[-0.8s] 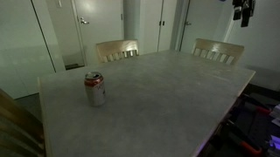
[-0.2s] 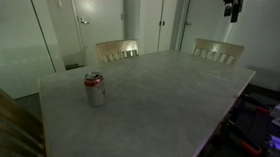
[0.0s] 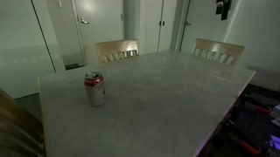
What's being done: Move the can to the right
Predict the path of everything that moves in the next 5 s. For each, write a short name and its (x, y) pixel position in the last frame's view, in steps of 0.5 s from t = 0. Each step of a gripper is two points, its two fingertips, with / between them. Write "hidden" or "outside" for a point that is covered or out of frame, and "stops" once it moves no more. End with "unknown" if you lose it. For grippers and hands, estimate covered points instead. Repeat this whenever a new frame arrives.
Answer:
gripper: (224, 20)/(220, 14) (201, 16)/(201, 10) (182, 12)/(185, 4) (178, 11)/(183, 3) (162, 9)/(172, 1) (133, 20)/(141, 18) (125, 27)/(131, 26) (103, 46)/(101, 52) (97, 60)/(97, 71) (94, 61)/(93, 72) (93, 65)/(92, 76)

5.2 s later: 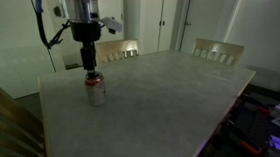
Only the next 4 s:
silver and red soda can: (95, 89) (95, 89) (95, 90) (97, 88) (110, 74) (128, 59) (140, 56) (147, 60) (148, 63)
gripper: (93, 67)/(93, 78) (95, 71)/(94, 82) (95, 78)/(95, 87) (96, 77)/(96, 85) (108, 65)/(109, 71) (128, 52)/(128, 56) (141, 50)/(141, 53) (148, 54)/(147, 57) (150, 56)/(147, 59)

